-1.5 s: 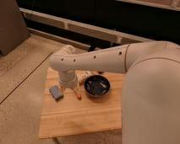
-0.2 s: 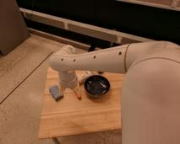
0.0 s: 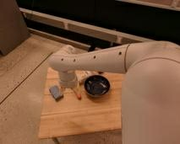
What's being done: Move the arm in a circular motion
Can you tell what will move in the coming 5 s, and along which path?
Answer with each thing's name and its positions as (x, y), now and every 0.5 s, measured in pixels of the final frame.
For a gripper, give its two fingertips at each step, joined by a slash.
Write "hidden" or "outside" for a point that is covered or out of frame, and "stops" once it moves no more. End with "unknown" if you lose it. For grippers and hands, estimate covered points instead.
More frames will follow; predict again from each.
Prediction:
robot's right gripper: (62, 95)/(80, 93) (62, 94)/(80, 92) (66, 83)/(83, 81) (69, 74)/(85, 72) (59, 71)/(74, 66) (63, 66)/(79, 62) (64, 57)/(79, 53) (42, 63)/(57, 57) (41, 74)/(56, 65) (61, 75)/(77, 67) (75, 64)/(91, 60)

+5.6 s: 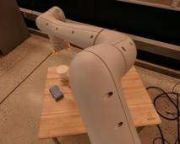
robot's right gripper: (56, 59)/(71, 53) (45, 69)/(59, 60) (56, 78)/(72, 71) (68, 74)/(84, 70) (61, 67)/(76, 62) (42, 69)/(56, 61) (20, 76)/(37, 68) (37, 85)/(54, 78) (63, 82)/(79, 77) (73, 73)/(89, 69) (66, 66)/(81, 61)

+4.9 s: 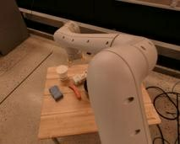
robot's right gripper: (69, 67)/(84, 62) (50, 70)/(64, 63) (33, 78)/(47, 69) (32, 88)/(47, 77) (52, 88)/(67, 79) (72, 79)/(88, 72) (68, 69)/(83, 63) (50, 68)/(64, 60) (37, 77)/(49, 64) (35, 96)/(45, 80) (44, 105)/(55, 89)

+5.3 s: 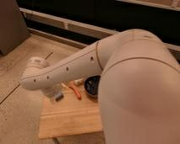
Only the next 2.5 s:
robot's right gripper: (54, 102)/(67, 88) (65, 87)/(80, 78) (61, 73)/(75, 65) (45, 72)/(58, 62) (27, 77)/(42, 67) (26, 87)/(43, 77)

